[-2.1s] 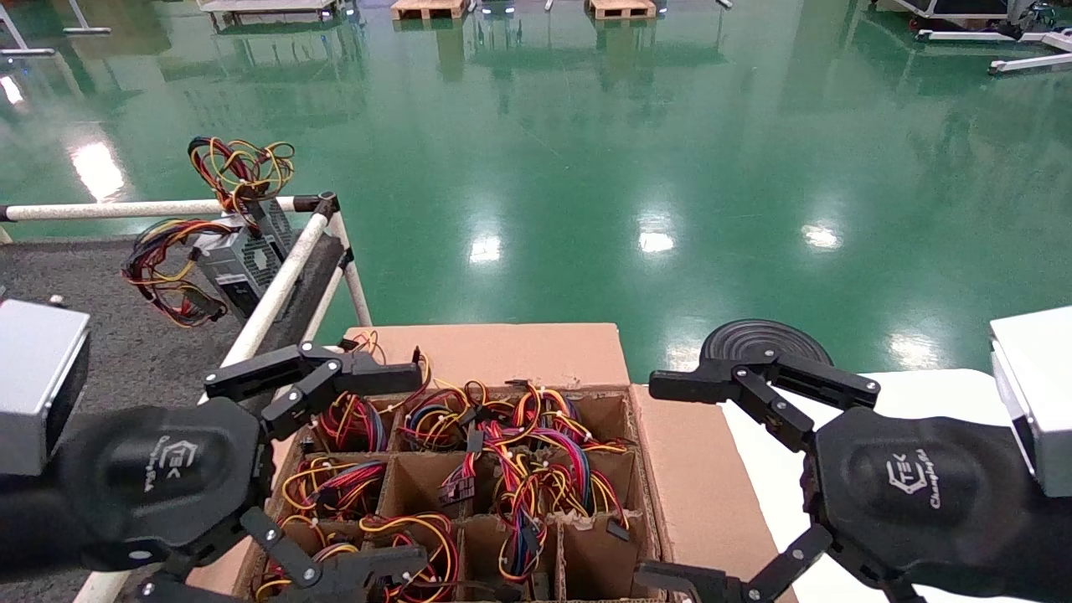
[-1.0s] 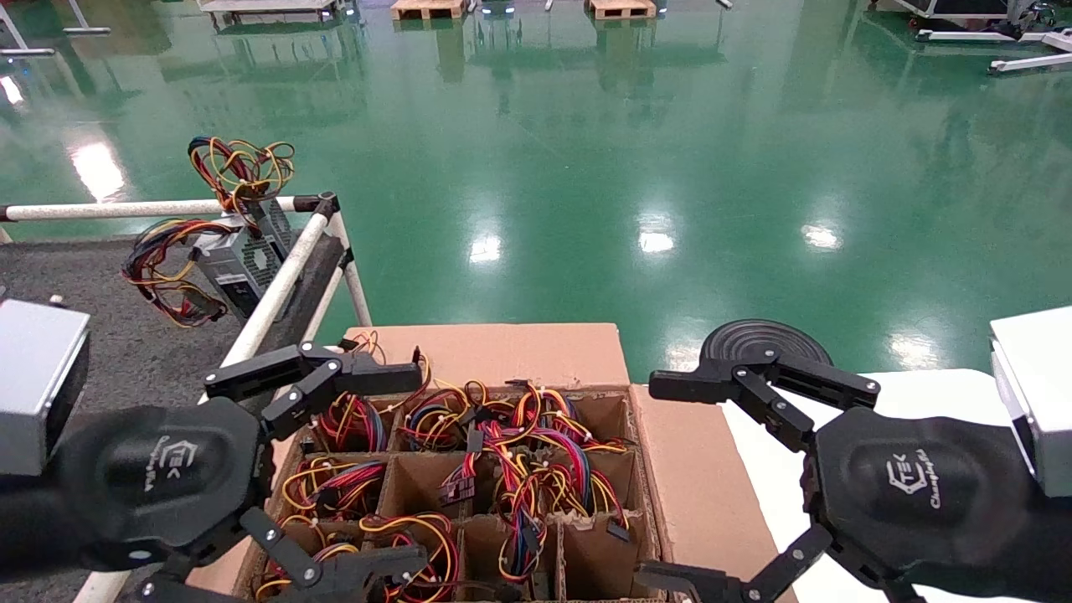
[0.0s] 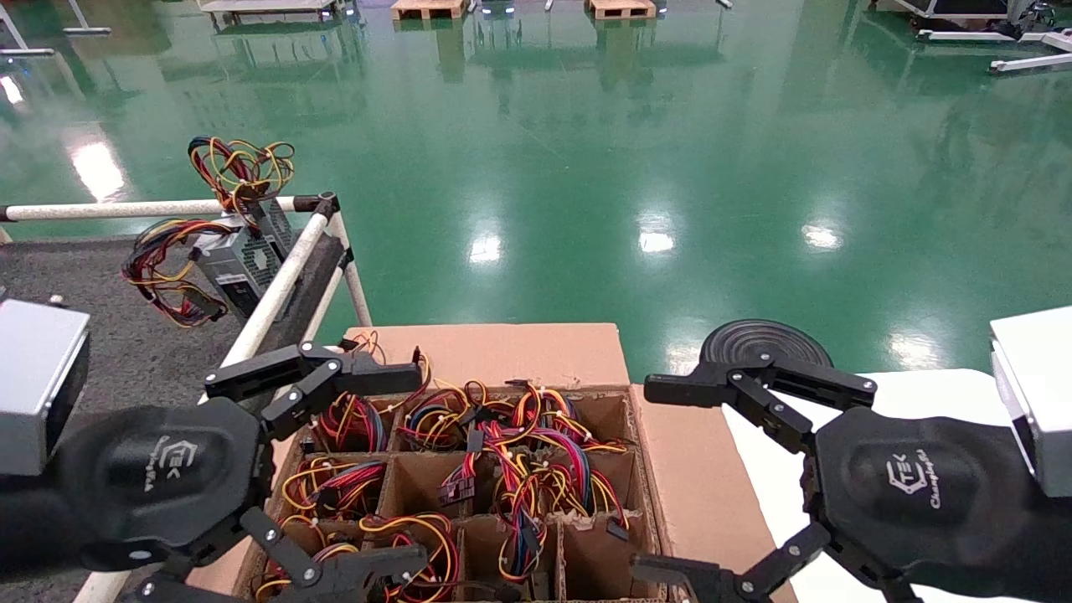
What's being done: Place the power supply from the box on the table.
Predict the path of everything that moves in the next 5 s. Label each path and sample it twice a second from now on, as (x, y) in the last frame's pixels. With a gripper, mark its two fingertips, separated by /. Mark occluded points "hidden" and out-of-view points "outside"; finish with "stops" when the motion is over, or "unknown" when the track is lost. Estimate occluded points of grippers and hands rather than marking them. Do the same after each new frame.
robot's left gripper: (426, 549)/(422, 405) (423, 544)/(419, 403) (393, 516)/(387, 398) (345, 501)/(337, 412) (322, 501)/(313, 423) (304, 528)/(301, 450) (300, 546)/(302, 467) (302, 554)/(304, 475) (298, 552)/(300, 475) (300, 552)/(301, 478) (308, 542)/(307, 470)
robot's right gripper: outside/(770, 436) (760, 585)/(759, 446) (742, 544)/(743, 473) (737, 516)/(737, 495) stops

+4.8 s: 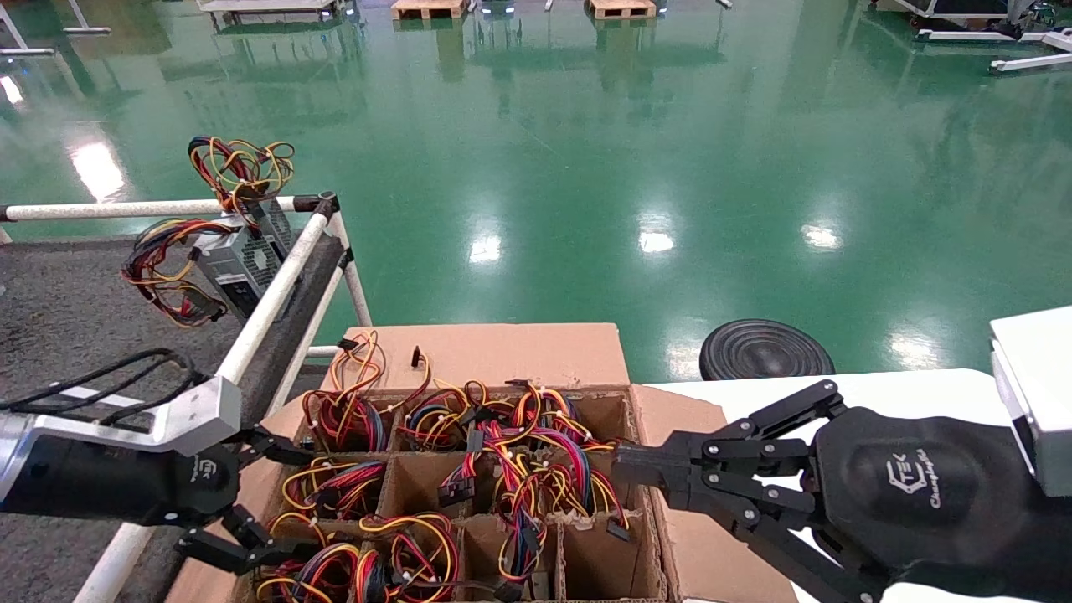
grey power supply with coloured cables: (347, 502) (347, 502) (347, 502) (347, 502) (347, 502) (350, 499) (353, 496) (354, 493) (355, 484) (351, 477) (348, 459)
robot's left gripper: (305, 547)/(305, 474) (313, 535)/(310, 465) (319, 530)/(315, 461) (325, 529)/(320, 460) (325, 528)/(320, 462) (330, 520)/(325, 466) (335, 511)/(331, 474) (338, 494)/(337, 481) (342, 465)/(341, 458) (348, 425)/(348, 419) (352, 390)/(351, 385)

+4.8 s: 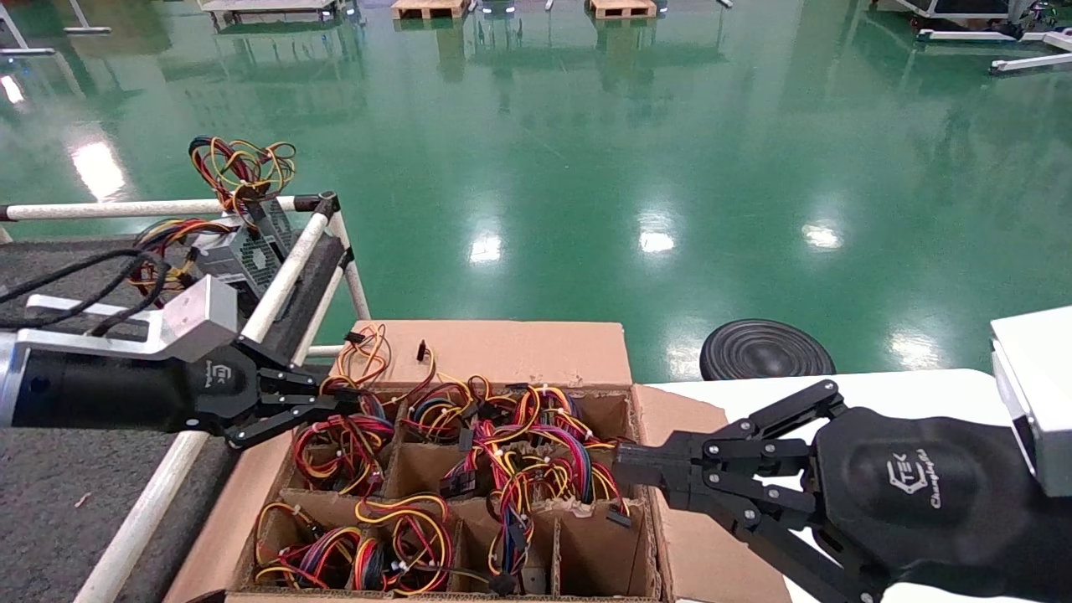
grey power supply with coloured cables: (348, 472) (348, 439) (348, 405) (361, 337) (339, 261) (170, 268) (114, 282) (42, 333) (59, 358) (86, 364) (100, 380)
robot's left gripper: (351, 409)/(350, 404) (349, 345)/(349, 340) (345, 266)/(345, 260) (327, 168)/(327, 161) (236, 87)/(235, 79) (84, 82)/(82, 75) outside outside outside outside outside

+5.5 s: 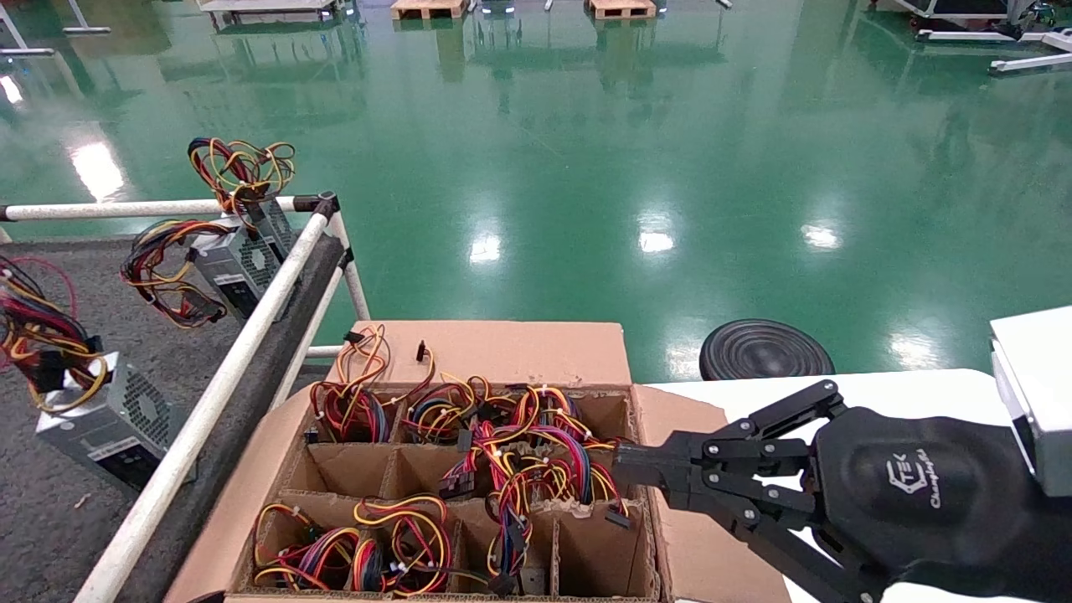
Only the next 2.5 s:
robot's left gripper: outside (13, 307)/(11, 302) (22, 315)/(20, 310) (27, 319)/(22, 306) (28, 333)/(13, 292) (21, 346)/outside

